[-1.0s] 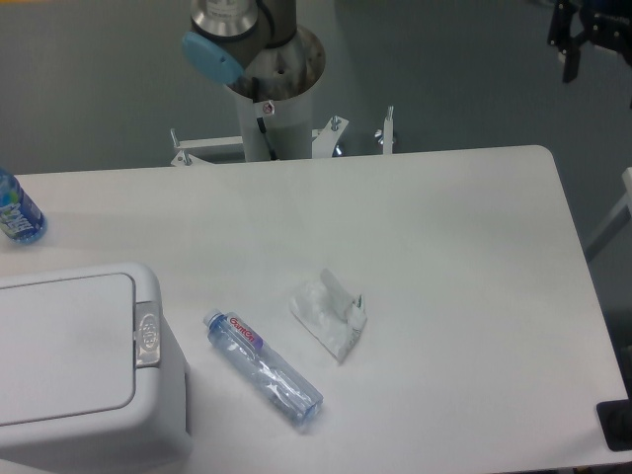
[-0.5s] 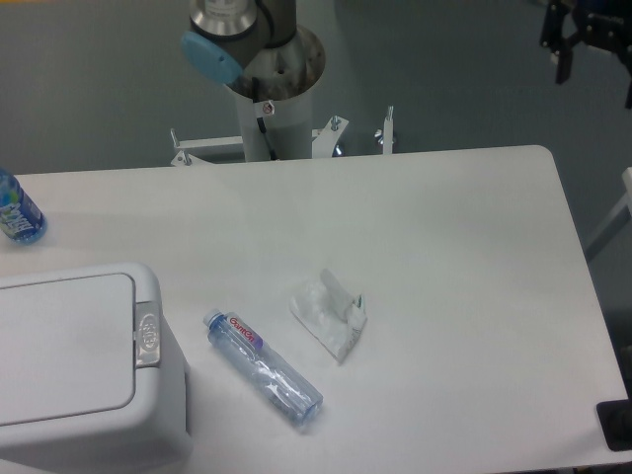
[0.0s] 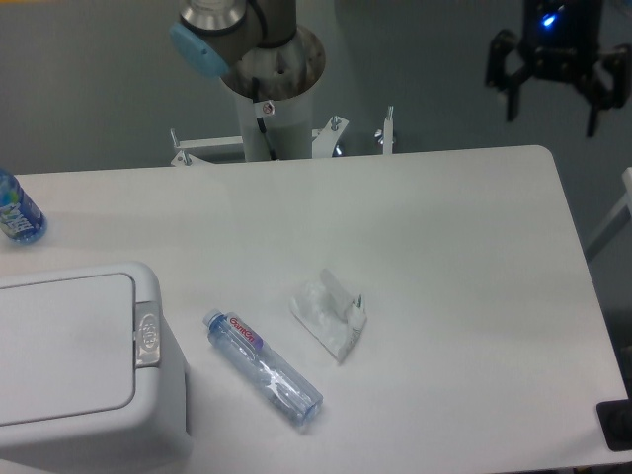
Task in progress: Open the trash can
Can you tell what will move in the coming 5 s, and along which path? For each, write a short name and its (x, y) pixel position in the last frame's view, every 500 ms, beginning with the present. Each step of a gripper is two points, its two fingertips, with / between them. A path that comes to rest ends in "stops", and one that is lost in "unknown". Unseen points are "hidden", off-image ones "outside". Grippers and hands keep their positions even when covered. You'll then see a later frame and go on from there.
gripper: (585, 135)/(509, 124) (496, 185)/(416, 189) (371, 247)/(292, 257) (281, 300)/(198, 307) (247, 316)/(165, 320) (236, 324)/(155, 328) (233, 326)/(153, 330) (236, 327)/(156, 332) (235, 328)/(156, 333) (236, 329)/(157, 334) (236, 325)/(150, 329)

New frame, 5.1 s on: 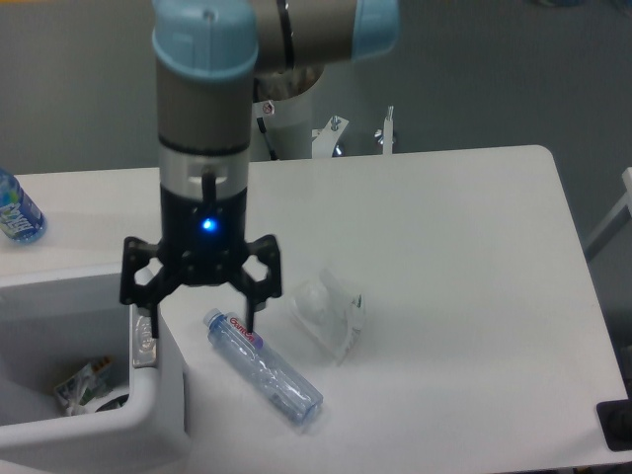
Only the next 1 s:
gripper: (242, 324)/(153, 328) (411, 269)/(319, 287) (538, 226)/(448, 237)

